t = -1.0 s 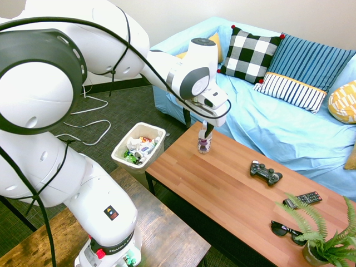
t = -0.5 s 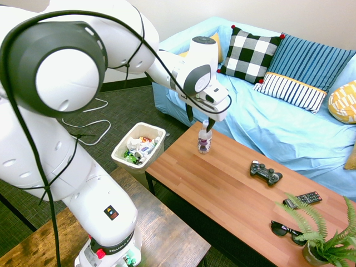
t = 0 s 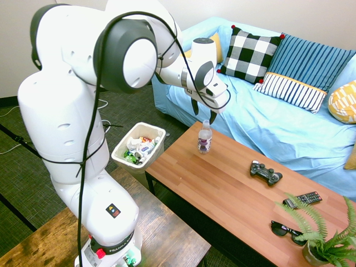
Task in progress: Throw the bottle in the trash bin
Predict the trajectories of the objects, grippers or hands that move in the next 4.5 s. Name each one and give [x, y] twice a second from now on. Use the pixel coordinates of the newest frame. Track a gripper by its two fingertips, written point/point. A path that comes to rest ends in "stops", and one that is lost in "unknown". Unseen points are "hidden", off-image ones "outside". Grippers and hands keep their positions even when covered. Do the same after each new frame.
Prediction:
clear plastic bottle with purple label: [205, 139] [205, 139] [205, 139] [206, 140] [206, 139] [190, 126] [159, 119] [140, 126] [139, 130] [136, 131]
gripper: [211, 122]/[198, 114] [213, 131]/[201, 122] [213, 133]/[202, 125] [212, 133]/[203, 126] [211, 131]/[206, 128] [191, 110]/[186, 108] [154, 106]/[150, 105] [137, 117]/[133, 116] [138, 120]/[134, 119] [139, 118]/[131, 117]

